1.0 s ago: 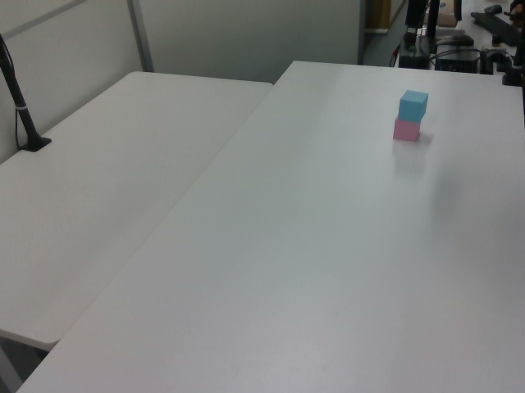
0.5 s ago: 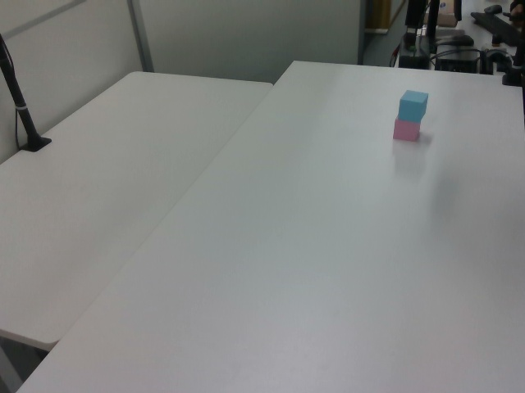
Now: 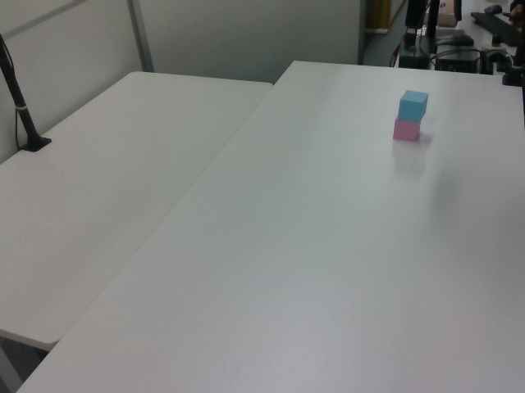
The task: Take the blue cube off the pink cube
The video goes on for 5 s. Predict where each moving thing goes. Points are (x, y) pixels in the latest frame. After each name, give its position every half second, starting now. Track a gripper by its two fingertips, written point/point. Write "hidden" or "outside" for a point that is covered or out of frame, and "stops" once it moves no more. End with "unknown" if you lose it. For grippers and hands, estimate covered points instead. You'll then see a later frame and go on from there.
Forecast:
blue cube: (413, 106) (413, 106) (413, 106) (413, 106) (413, 107) (410, 103) (435, 91) (468, 89) (465, 107) stops
gripper: (418, 29)/(411, 43) (425, 25)/(417, 39) (443, 31)/(441, 45) (437, 73)/(429, 87) (422, 98)/(412, 112) (416, 99)/(409, 108) (447, 78)/(444, 88) (470, 86)/(470, 97) (468, 100)/(468, 113) (466, 73)/(462, 86) (452, 29)/(438, 37)

